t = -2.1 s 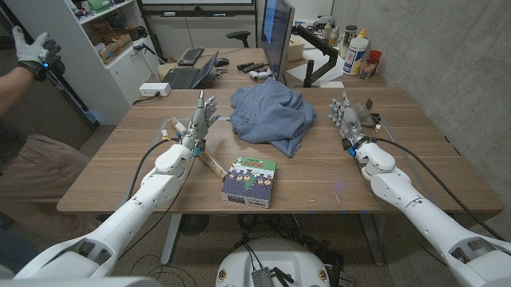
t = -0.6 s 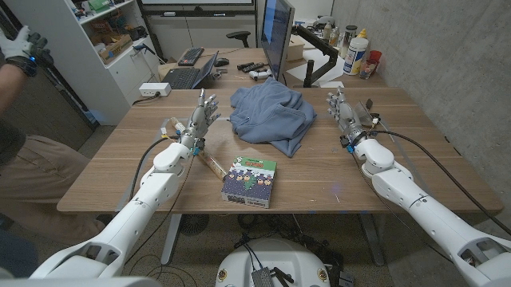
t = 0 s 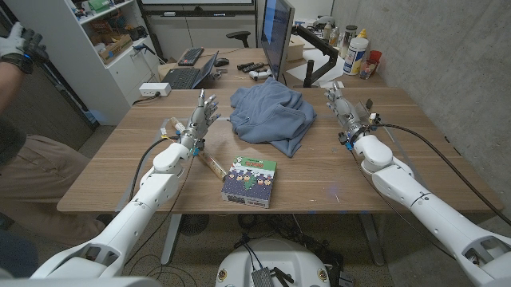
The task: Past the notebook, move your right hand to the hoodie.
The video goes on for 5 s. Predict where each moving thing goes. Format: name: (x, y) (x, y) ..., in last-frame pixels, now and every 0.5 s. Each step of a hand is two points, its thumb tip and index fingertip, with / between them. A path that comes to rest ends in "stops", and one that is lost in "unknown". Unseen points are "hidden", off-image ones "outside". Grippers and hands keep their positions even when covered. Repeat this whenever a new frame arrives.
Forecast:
right robot hand: (335, 82)/(327, 88) (331, 79)/(323, 84) (327, 78)/(322, 82) (323, 77)/(320, 80) (320, 76)/(319, 79) (316, 76)/(317, 78) (312, 75)/(314, 76) (305, 76)/(309, 74) (300, 77)/(305, 73) (295, 78)/(300, 73) (291, 80)/(296, 74)
gloved human hand: (18, 22)/(32, 30) (14, 22)/(26, 29) (10, 20)/(23, 27) (6, 20)/(20, 26) (3, 19)/(16, 24) (1, 19)/(11, 22) (0, 18)/(6, 21) outside outside outside outside

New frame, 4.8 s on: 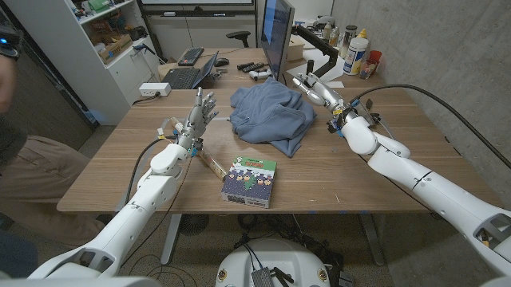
right robot hand: (293, 79)/(299, 73) (288, 81)/(293, 74) (284, 83)/(289, 75) (281, 84)/(285, 75) (278, 86)/(283, 77) (274, 88)/(279, 78) (272, 88)/(277, 77) (270, 88)/(274, 77) (268, 87)/(274, 76) stops

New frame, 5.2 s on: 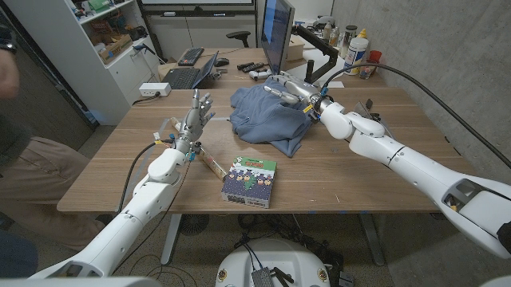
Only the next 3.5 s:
right robot hand: (264, 88)/(271, 77) (260, 90)/(267, 79) (255, 94)/(262, 83) (252, 99)/(259, 87) (252, 102)/(258, 90) (252, 104)/(258, 92) (253, 106)/(259, 94) (255, 107)/(261, 96)

